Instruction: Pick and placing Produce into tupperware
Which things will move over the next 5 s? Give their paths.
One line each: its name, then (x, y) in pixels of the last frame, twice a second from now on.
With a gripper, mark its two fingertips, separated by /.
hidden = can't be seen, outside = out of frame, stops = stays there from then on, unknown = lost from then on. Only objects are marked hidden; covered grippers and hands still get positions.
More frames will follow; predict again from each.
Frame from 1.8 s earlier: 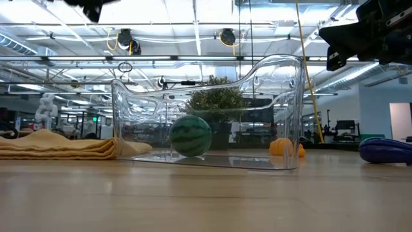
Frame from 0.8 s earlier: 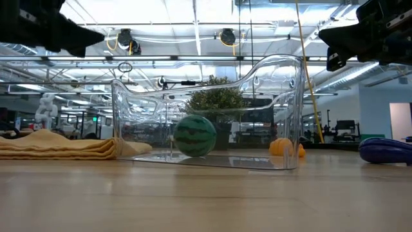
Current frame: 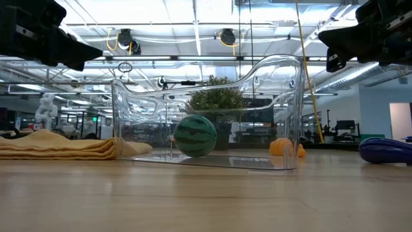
robot's left gripper: (101, 53)/(101, 53) (100, 54)/(100, 54) (101, 54)/(100, 53) (101, 54)/(101, 54) (101, 55)/(101, 55) (100, 57)/(100, 57) (100, 59)/(100, 59) (100, 59)/(100, 59) (99, 62)/(99, 62) stops
robot's right gripper: (320, 40)/(320, 40) (318, 46)/(318, 46) (320, 38)/(320, 38) (313, 17)/(313, 17) (299, 16)/(298, 18) (303, 4)/(296, 17) (328, 10)/(314, 39) (340, 19)/(326, 48) (363, 44)/(355, 66) (377, 66)/(369, 82) (373, 80)/(364, 92)

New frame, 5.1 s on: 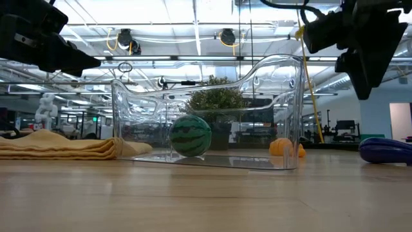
purple toy eggplant: (389, 151) (389, 151) (389, 151) (389, 151) (389, 151) (387, 147) (379, 127) (372, 108) (363, 87) (351, 63) (334, 56)
robot's right gripper: (373, 85)/(363, 96) (368, 102)/(354, 108) (378, 116)/(365, 119) (389, 131)/(377, 134) (395, 146)/(384, 149) (401, 160)/(389, 161) (394, 155)/(386, 157) (380, 124)/(374, 130) (368, 85)/(361, 94) (356, 64)/(349, 73) (338, 56)/(332, 65)

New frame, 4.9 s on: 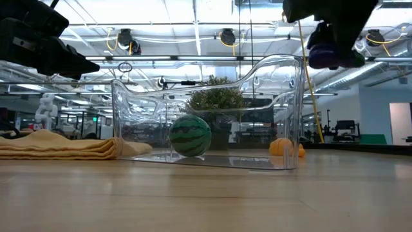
purple toy eggplant: (335, 57) (325, 46) (308, 26) hidden hidden hidden (351, 4) hidden (348, 5) stops
robot's right gripper: (341, 59)/(335, 68) (334, 54)/(327, 62) (308, 25)/(303, 33) outside outside outside outside/(349, 7) outside/(348, 2) (355, 1)/(342, 12) stops

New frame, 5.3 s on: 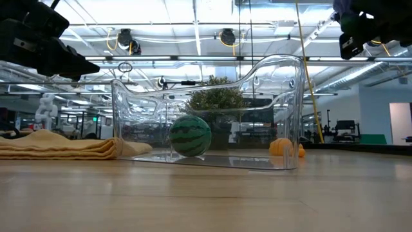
purple toy eggplant: (344, 6) (332, 1) hidden hidden hidden hidden (225, 5) (227, 25) (229, 45) (230, 66) (229, 89)
robot's right gripper: (351, 1)/(338, 13) outside outside outside outside outside outside/(220, 12) (227, 43)/(227, 52) (231, 61)/(234, 69) (226, 63)/(230, 72) (227, 91)/(230, 98)

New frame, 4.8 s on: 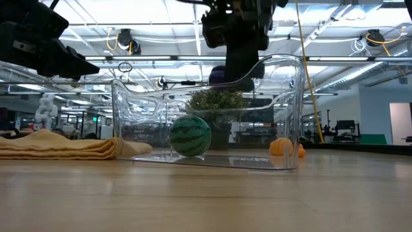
purple toy eggplant: (230, 79) (229, 103) (227, 104) (226, 111) (226, 121) (232, 122) (232, 128) (232, 133) (232, 138) (231, 140) (230, 142)
green toy watermelon: (191, 136) (191, 136) (191, 136) (191, 136) (191, 136) (191, 136) (181, 136) (172, 136) (167, 135) (176, 135) (186, 135)
robot's right gripper: (228, 81)/(231, 89) (227, 107)/(231, 113) (225, 108)/(229, 115) (224, 115)/(227, 120) (225, 126)/(228, 129) (232, 128)/(235, 131) (234, 128)/(236, 131) (234, 143)/(236, 144) (234, 147)/(236, 147) (230, 153)/(232, 153) (231, 154)/(233, 154)

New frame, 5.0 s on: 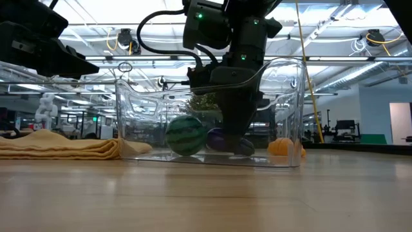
green toy watermelon: (186, 135) (184, 133) (191, 131) (176, 136) (177, 136) (184, 136) (190, 136) stops
clear plastic container: (214, 118) (214, 114) (216, 110) (214, 120) stops
robot's right gripper: (231, 154)/(233, 154) (232, 154)/(235, 154) (232, 155)/(235, 155) (228, 149)/(231, 148) (223, 138)/(227, 137) (223, 117)/(226, 119) (225, 118)/(227, 119) (228, 117)/(228, 118) (223, 69)/(223, 69) (226, 50)/(226, 50) (259, 52)/(259, 52)

